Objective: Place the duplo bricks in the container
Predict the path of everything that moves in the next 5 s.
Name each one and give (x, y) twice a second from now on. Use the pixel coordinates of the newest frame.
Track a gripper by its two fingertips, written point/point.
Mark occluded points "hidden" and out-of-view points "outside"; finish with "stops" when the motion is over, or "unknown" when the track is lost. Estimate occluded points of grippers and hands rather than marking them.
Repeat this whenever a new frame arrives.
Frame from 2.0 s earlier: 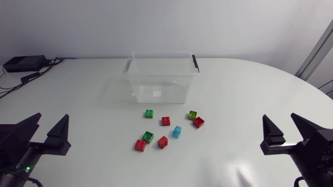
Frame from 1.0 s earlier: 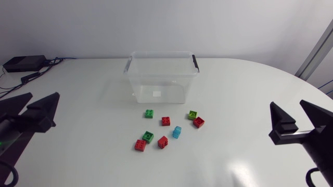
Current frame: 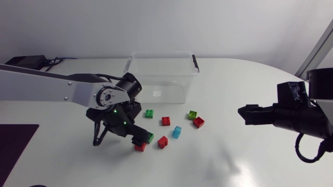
red duplo brick: (140, 145) (140, 145) hidden hidden (151, 93) hidden hidden hidden (151, 93) (151, 93) (158, 89)
red duplo brick: (198, 123) (198, 123) (198, 123) (196, 100) (192, 71) (187, 66) (180, 76) (174, 85) stops
dark green duplo brick: (148, 137) (148, 137) (148, 137) (148, 137) (148, 137) hidden hidden hidden hidden (137, 51) hidden
bright green duplo brick: (149, 114) (149, 114) (149, 114) (149, 114) (149, 114) hidden hidden hidden (149, 114) (144, 121) (108, 158)
lime green duplo brick: (193, 115) (193, 115) (193, 115) (193, 115) (193, 115) (193, 115) (193, 115) (193, 115) hidden (171, 111) (71, 92)
robot's left gripper: (124, 139)/(141, 149) (133, 147)/(143, 153) (126, 134)/(133, 138) (131, 69)/(138, 71) (136, 64)/(150, 67) (126, 94)/(144, 102) (137, 133)/(150, 143) (146, 138)/(151, 143) (135, 84)/(142, 88) (136, 59)/(143, 60) (135, 59)/(147, 61)
robot's right gripper: (237, 111)/(260, 111) (211, 125)/(230, 119) (196, 127)/(211, 119) (197, 125)/(203, 122) (194, 87)/(200, 84) (179, 61)/(185, 58) (175, 63)/(190, 58) (193, 103)/(210, 93) (188, 117)/(205, 112) (188, 117)/(200, 114) (200, 107)/(204, 106)

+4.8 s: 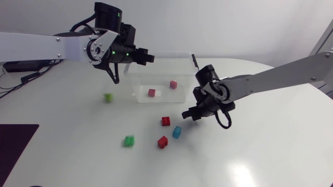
red duplo brick: (151, 93) (167, 84) stops
dark green duplo brick: hidden (157, 95) (157, 95) (157, 95) (157, 95) (157, 95) (157, 95) (157, 95) (157, 95) (157, 95) (150, 94)
bright green duplo brick: (129, 141) (77, 184) (77, 184) (77, 184) (77, 184) (77, 184) (73, 185) (81, 163) (106, 108) (132, 53) (147, 77)
lime green duplo brick: (108, 97) (15, 83) hidden hidden hidden (14, 84) stops
translucent blue duplo brick: (177, 132) (177, 132) (177, 132) (177, 132) hidden hidden hidden (185, 111) (179, 100) (173, 89) hidden
robot's left gripper: (139, 58)/(148, 60) (128, 59)/(143, 62) (98, 93)/(114, 98) (81, 148)/(96, 154) (78, 169)/(92, 176) (65, 179)/(80, 185) (68, 185)/outside (72, 180)/(79, 183) (97, 101)/(104, 103) (130, 55)/(136, 56) (143, 59)/(153, 60)
robot's right gripper: (193, 118)/(199, 116) (200, 102)/(204, 101) (182, 122)/(193, 115) (171, 144)/(183, 132) (169, 137)/(181, 125) (179, 131)/(183, 128) (184, 126)/(187, 122) (185, 101)/(189, 97) (177, 62)/(182, 60) (177, 62)/(192, 56) (178, 109)/(195, 98)

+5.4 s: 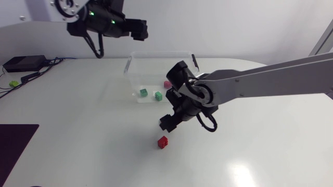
translucent blue duplo brick: hidden hidden hidden (172, 92) (172, 92) (168, 91) (162, 90) stops
red duplo brick: hidden (165, 121) (166, 120) (187, 103) (198, 75) (192, 77) (182, 87) (178, 91) stops
red duplo brick: (163, 142) (163, 142) (163, 142) (163, 142) hidden hidden (142, 75) (141, 69) (141, 65) (148, 79) (153, 91)
robot's left gripper: (129, 38)/(149, 40) (102, 65)/(123, 71) (97, 84)/(118, 94) (134, 134)/(148, 151) (152, 136)/(165, 152) (159, 142)/(164, 149) (142, 104)/(146, 107) (144, 47)/(148, 49) (133, 60)/(145, 64) (75, 39)/(100, 43) (10, 44)/(48, 49)
robot's right gripper: (167, 126)/(182, 116) (157, 122)/(173, 115) (164, 122)/(171, 119) (181, 109)/(188, 107) (195, 76)/(203, 75) (187, 63)/(194, 63) (174, 62)/(187, 61) (191, 60)/(211, 57) (216, 85)/(240, 79) (256, 83)/(287, 78) (283, 99)/(321, 95)

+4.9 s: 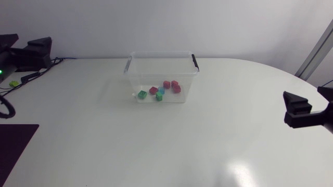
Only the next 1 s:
robot's left gripper: (20, 40)/(56, 45) (12, 74)/(50, 78) (34, 107)/(66, 109)
robot's right gripper: (281, 95)/(319, 90) (278, 108)/(315, 105) (266, 113)/(298, 112)

